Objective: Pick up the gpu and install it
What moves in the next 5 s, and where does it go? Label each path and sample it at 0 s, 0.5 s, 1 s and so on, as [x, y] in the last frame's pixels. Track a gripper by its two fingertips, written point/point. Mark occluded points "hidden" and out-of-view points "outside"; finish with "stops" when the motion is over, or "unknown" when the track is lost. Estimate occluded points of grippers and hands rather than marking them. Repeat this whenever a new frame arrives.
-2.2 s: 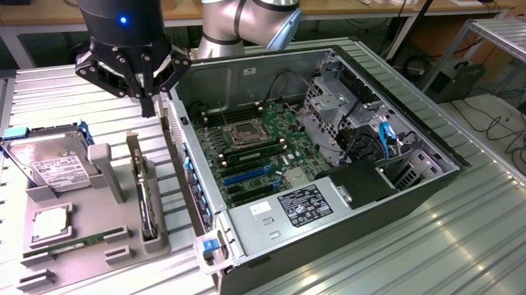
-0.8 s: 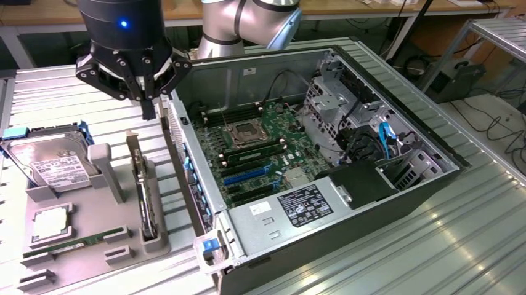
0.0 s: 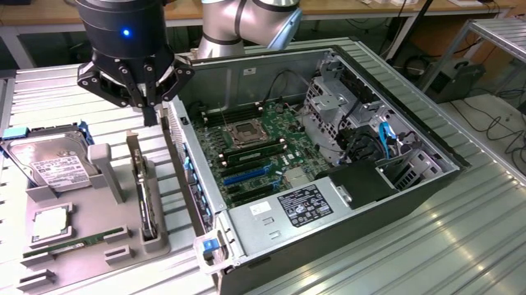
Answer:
gripper: [152, 119]/[152, 119] [152, 120]/[152, 120] [153, 121]/[152, 121] [153, 122]/[152, 122] [153, 123]/[153, 123] [153, 124]/[153, 124] [154, 125]/[153, 125] [154, 127]/[153, 127] stops

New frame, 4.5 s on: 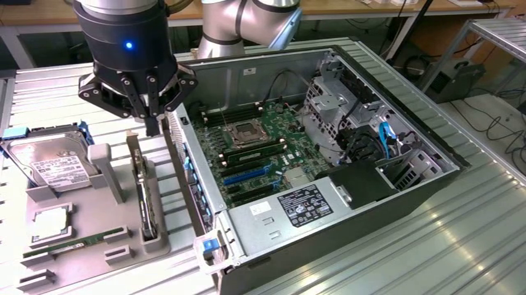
gripper: [155, 129]/[154, 129] [155, 130]/[154, 130] [155, 132]/[155, 132] [155, 133]/[155, 133] [156, 134]/[155, 134] [156, 135]/[156, 135] [156, 137]/[156, 137] [157, 138]/[156, 138] stops

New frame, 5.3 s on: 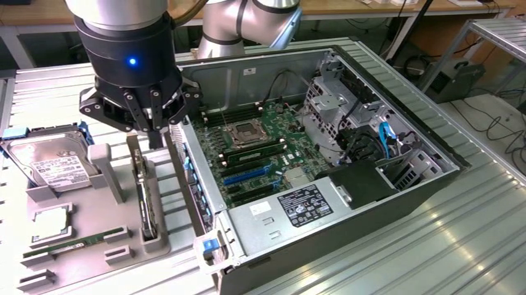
gripper: [158, 142]/[157, 142] [158, 143]/[157, 143] [158, 144]/[158, 144] [158, 145]/[158, 145] [159, 146]/[158, 146] [159, 148]/[158, 148] [159, 149]/[159, 149] stops

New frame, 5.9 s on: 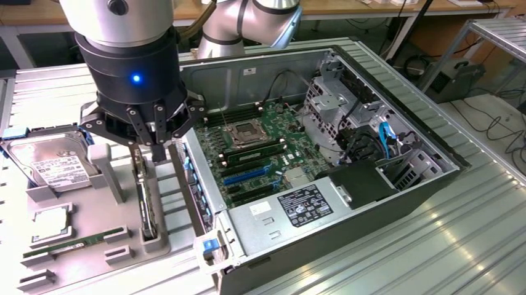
gripper: [161, 154]/[160, 154] [161, 155]/[160, 155] [161, 156]/[161, 157] [161, 157]/[161, 157] [161, 157]/[161, 157] [161, 157]/[161, 157] [168, 156]/[153, 159] [174, 154]/[148, 160] [173, 155]/[146, 160] [171, 157]/[144, 162] [169, 158]/[143, 163]

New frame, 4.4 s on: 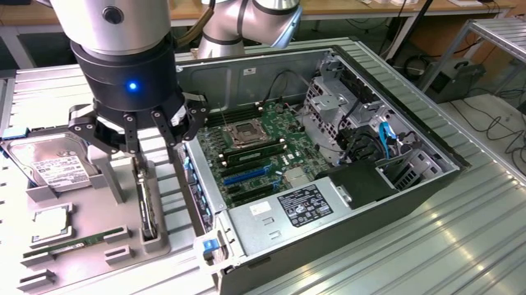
gripper: [171, 156]/[145, 162] [169, 158]/[143, 163] [168, 159]/[142, 164] [167, 160]/[141, 165] [166, 161]/[140, 166] [166, 162]/[139, 167] [165, 163]/[139, 168] [164, 164]/[138, 169] stops

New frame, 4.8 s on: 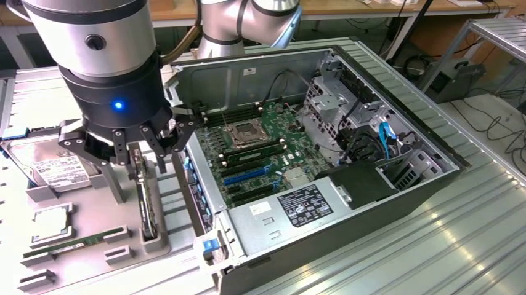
gripper: [162, 166]/[136, 172] [161, 168]/[135, 173] [160, 169]/[134, 174] [159, 170]/[133, 175] [159, 171]/[133, 176] [158, 172]/[133, 177] [158, 173]/[132, 178] stops

